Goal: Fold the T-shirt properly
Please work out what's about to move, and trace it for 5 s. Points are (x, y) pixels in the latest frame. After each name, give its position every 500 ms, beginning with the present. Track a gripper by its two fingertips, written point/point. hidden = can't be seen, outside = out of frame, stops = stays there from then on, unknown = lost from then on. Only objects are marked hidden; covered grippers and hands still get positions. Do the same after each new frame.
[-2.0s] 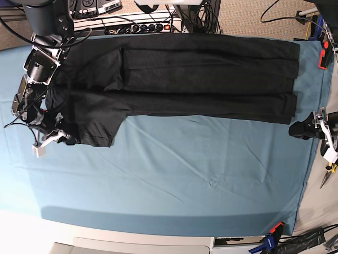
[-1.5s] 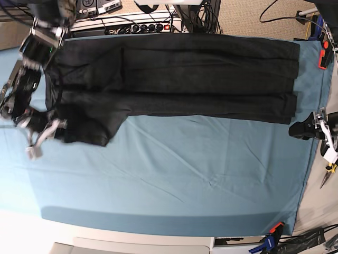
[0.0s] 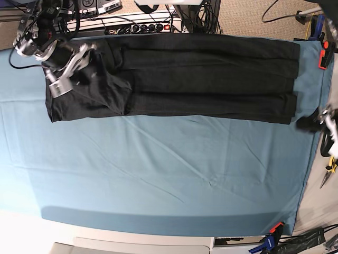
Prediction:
black T-shirt: (171, 77) (171, 77) (171, 77) (171, 77) (171, 77) (171, 77) (171, 77) (170, 77) (168, 77) (161, 77) (147, 77)
robot's left gripper: (305, 132)/(298, 130) (310, 78)/(303, 78) (283, 87)/(277, 87) (277, 93)/(272, 93) (283, 96)/(277, 97) (276, 97)/(271, 98) (274, 97)/(273, 98) (270, 100)/(270, 100) (268, 101)/(268, 101) (256, 96)/(255, 96) (191, 95)/(190, 95)
robot's right gripper: (105, 70)/(92, 77) (97, 87)/(84, 92) (97, 87)/(83, 92) (97, 87)/(83, 92) (97, 87)/(83, 92) (97, 87)/(83, 92) (97, 87)/(83, 92) (90, 90)/(76, 94) (71, 98)/(56, 98) (54, 93)/(39, 90) (54, 92)/(39, 90)

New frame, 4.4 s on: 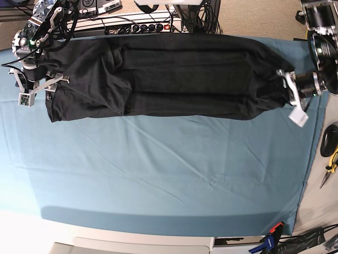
black T-shirt: (164, 77) (150, 77) (136, 77) (124, 77) stops
robot's left gripper: (261, 98)/(260, 98) (204, 91)/(203, 90) (152, 102)/(151, 101) (136, 101)/(136, 101) (128, 97)/(128, 97) (126, 103)/(119, 92) (162, 97)/(161, 97) (173, 94)/(166, 84) (177, 99)/(169, 89) (166, 88)/(166, 88) (125, 54)/(124, 53)
robot's right gripper: (55, 93)/(40, 91) (54, 93)/(39, 90) (54, 91)/(39, 89) (47, 91)/(32, 88) stops

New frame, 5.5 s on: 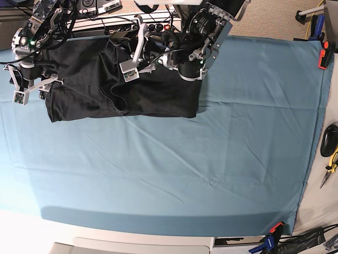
black T-shirt: (123, 76) (123, 76) (123, 76) (123, 76) (123, 76) (123, 76) (123, 76) (123, 76) (123, 76) (138, 76) (155, 77)
robot's left gripper: (113, 41)/(113, 40) (112, 47)/(108, 33) (117, 57)/(117, 56) (128, 80)/(128, 79) (114, 82)/(113, 81) (148, 99)/(142, 89) (180, 113)/(171, 103) (178, 111)/(170, 101) (181, 114)/(172, 104) (247, 122)/(237, 116) (313, 121)/(303, 118)
robot's right gripper: (47, 92)/(32, 89) (49, 94)/(34, 90) (45, 94)/(30, 90) (46, 94)/(31, 91) (47, 94)/(32, 91) (10, 88)/outside (39, 86)/(32, 77) (61, 88)/(55, 82) (64, 81)/(64, 80) (88, 99)/(87, 99) (165, 86)/(164, 87)

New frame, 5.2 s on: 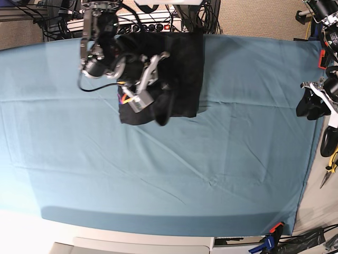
robot's left gripper: (310, 119)/(300, 116) (307, 118)/(298, 115) (307, 118)/(298, 115) (306, 117)/(297, 114) (257, 108)/(248, 103) (247, 106)/(238, 100) stops
robot's right gripper: (177, 80)/(176, 80) (186, 71)/(177, 78) (196, 67)/(190, 76) (128, 99)/(124, 101) (121, 85)/(121, 85) (143, 80)/(143, 80) (187, 48)/(187, 48) (178, 67)/(178, 67) (146, 82)/(145, 82) (187, 47)/(187, 47) (159, 86)/(146, 94)

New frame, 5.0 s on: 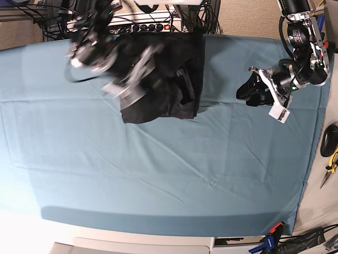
black T-shirt: (161, 77) (161, 76) (164, 74) (166, 72) (166, 72) (166, 72) (166, 73) (165, 74) (160, 81) (164, 90) (165, 94)
robot's left gripper: (249, 104)/(240, 99) (250, 104)/(241, 98) (254, 102)/(245, 97) (259, 67)/(246, 61) (218, 54)/(206, 47) (195, 46)/(183, 37) (191, 52)/(180, 45) (193, 53)/(192, 53) (199, 85)/(198, 85) (201, 120)/(200, 120) (206, 129)/(205, 129)
robot's right gripper: (166, 78)/(155, 87) (143, 107)/(130, 108) (158, 98)/(154, 99) (159, 97)/(156, 98) (159, 97)/(156, 98) (158, 97)/(154, 98) (158, 97)/(155, 98) (156, 100)/(153, 101) (136, 94)/(133, 93) (140, 76)/(138, 76) (147, 79)/(145, 78)

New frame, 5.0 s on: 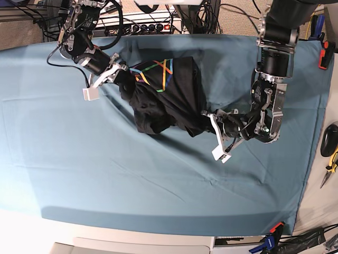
black T-shirt: (165, 95) (177, 99) (186, 104) (183, 106) (178, 104) (171, 99) (167, 98) stops
robot's left gripper: (206, 129)/(205, 128) (206, 140)/(205, 139) (211, 141)/(209, 141) (221, 142)/(220, 142) (224, 144)/(222, 143) (238, 153)/(226, 147) (245, 162)/(234, 157) (243, 156)/(231, 151) (224, 144)/(220, 139) (208, 91)/(208, 91) (187, 80)/(187, 80)
robot's right gripper: (147, 79)/(145, 79) (161, 84)/(159, 84) (171, 84)/(169, 84) (159, 87)/(157, 86) (140, 91)/(137, 91) (141, 85)/(134, 86) (133, 88)/(120, 93) (100, 119)/(85, 121) (135, 141)/(121, 145) (175, 135)/(175, 135) (171, 129)/(171, 129)

